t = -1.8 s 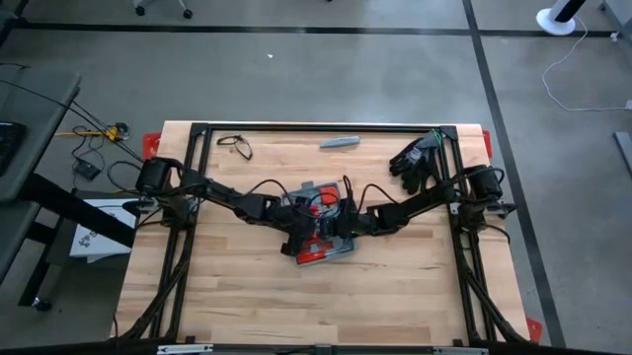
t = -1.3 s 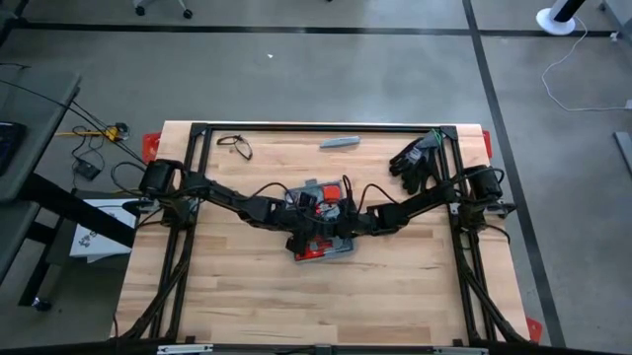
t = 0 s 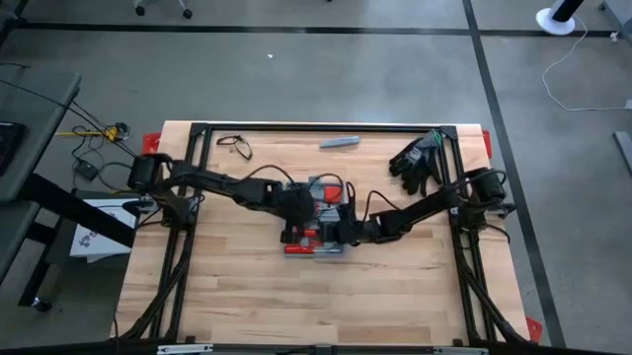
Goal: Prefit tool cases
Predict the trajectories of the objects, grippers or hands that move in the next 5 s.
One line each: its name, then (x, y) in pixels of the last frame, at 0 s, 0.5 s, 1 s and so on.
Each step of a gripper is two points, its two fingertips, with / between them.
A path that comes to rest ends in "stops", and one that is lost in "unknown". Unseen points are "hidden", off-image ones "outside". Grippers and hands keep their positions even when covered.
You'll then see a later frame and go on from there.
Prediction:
hex key set in red holder: hidden (322, 171) (327, 161) stops
robot's left gripper: (310, 217)/(310, 217) (320, 178)/(320, 178) (328, 163)/(328, 163) (328, 159)/(330, 159) (314, 149)/(315, 150) (320, 168)/(321, 169) (317, 174)/(318, 176) (297, 178)/(298, 180) (299, 188)/(300, 190) stops
robot's right gripper: (316, 232)/(318, 232) (330, 229)/(332, 229) (339, 229)/(341, 229) (342, 227)/(344, 225) (346, 218)/(348, 217) (336, 205)/(339, 204) (335, 189)/(338, 189) (341, 165)/(341, 165) (325, 148)/(325, 148) (328, 153)/(328, 153) (332, 154)/(332, 154)

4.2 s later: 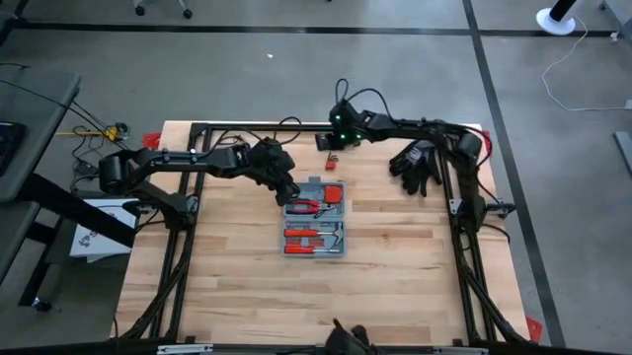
robot's right gripper: (322, 148)/(322, 148) (334, 156)/(334, 156) (328, 151)/(328, 151) (331, 161)/(331, 161) (327, 159)/(327, 159) (331, 177)/(331, 177) (338, 160)/(338, 160) (337, 154)/(337, 154) (339, 157)/(339, 157) (319, 164)/(319, 164) (322, 189)/(322, 189)

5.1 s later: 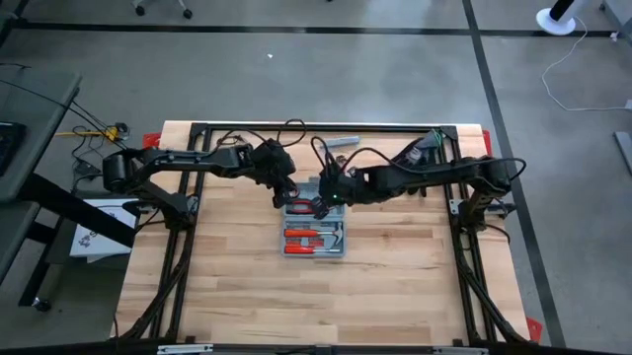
red tape measure: hidden hidden (333, 194) (333, 194) (333, 194) (333, 194) hidden hidden (345, 201) (359, 177) (364, 190)
robot's left gripper: (296, 187)/(297, 189) (294, 201)/(294, 203) (309, 207)/(309, 209) (311, 210)/(311, 214) (293, 210)/(293, 214) (295, 208)/(295, 212) (296, 207)/(296, 211) (296, 207)/(296, 211) (298, 206)/(298, 210) (298, 207)/(299, 211) (297, 215)/(297, 219)
robot's right gripper: (322, 191)/(322, 191) (322, 190)/(322, 190) (340, 208)/(340, 208) (337, 211)/(337, 211) (326, 210)/(326, 209) (321, 216)/(322, 210) (317, 219)/(317, 212) (322, 214)/(322, 213) (319, 193)/(319, 193) (362, 153)/(362, 153) (367, 179)/(367, 179)

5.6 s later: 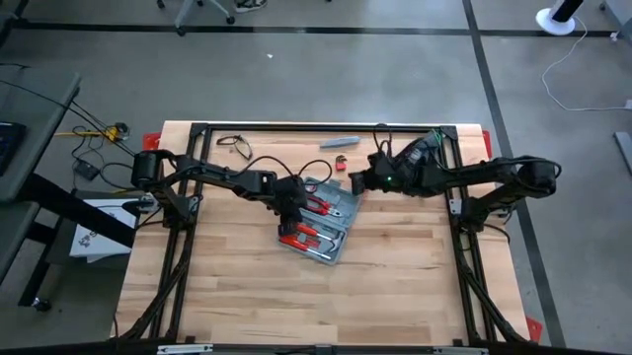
gray plastic tool case: (319, 221) (319, 221) (319, 220) (320, 219) (320, 219) (320, 219) (324, 235) stops
red-handled pliers: (320, 206) (320, 206) (320, 206) (322, 204) (322, 203) (322, 203) (324, 220) stops
robot's left gripper: (299, 215)/(299, 219) (299, 215)/(300, 219) (299, 215)/(300, 219) (300, 212)/(300, 216) (315, 185)/(314, 189) (317, 184)/(316, 187) (316, 202)/(316, 205) (316, 204)/(316, 207) (315, 205)/(314, 208) (315, 207)/(315, 208) (316, 194)/(316, 194)
robot's right gripper: (349, 176)/(350, 175) (349, 181)/(354, 179) (351, 180)/(357, 179) (353, 186)/(359, 184) (337, 213)/(342, 212) (337, 220)/(342, 219) stops

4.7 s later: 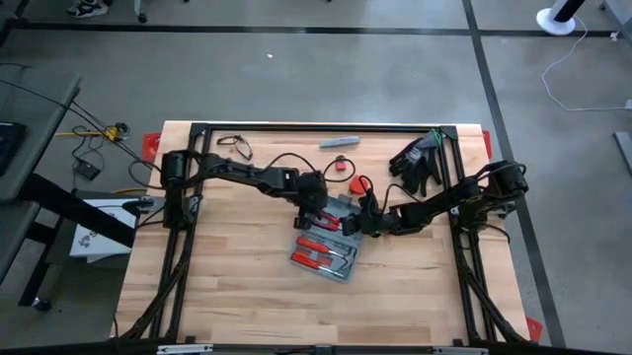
robot's left gripper: (315, 208)/(315, 208) (307, 182)/(307, 182) (310, 204)/(310, 207) (313, 203)/(311, 210) (311, 209)/(310, 212) (311, 205)/(311, 205) (298, 183)/(298, 183) (270, 186)/(270, 186) (275, 176)/(278, 181) (309, 196)/(309, 205) (306, 208)/(305, 217)

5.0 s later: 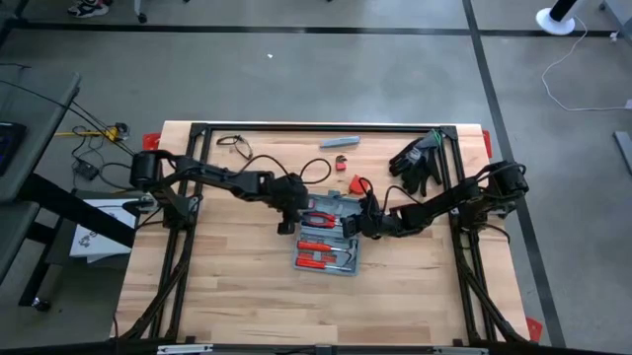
red-handled pliers: (324, 220) (324, 220) (324, 219) (318, 216) (291, 205) (278, 207) (278, 207) (265, 216) (251, 226) (243, 222) (237, 214)
robot's left gripper: (306, 208)/(305, 217) (309, 210)/(307, 219) (310, 215)/(310, 216) (311, 206)/(311, 208) (275, 179)/(275, 179) (275, 181)/(275, 181) (285, 195)/(285, 195) (265, 195)/(265, 195) (266, 231)/(266, 231) (255, 210)/(255, 210) (286, 203)/(286, 203)
robot's right gripper: (340, 220)/(346, 218) (341, 218)/(346, 217) (341, 218)/(346, 217) (340, 218)/(345, 216) (340, 218)/(346, 217) (342, 222)/(347, 220) (342, 222)/(347, 220) (342, 222)/(347, 220) (342, 222)/(347, 220) (341, 224)/(347, 222) (338, 235)/(342, 233)

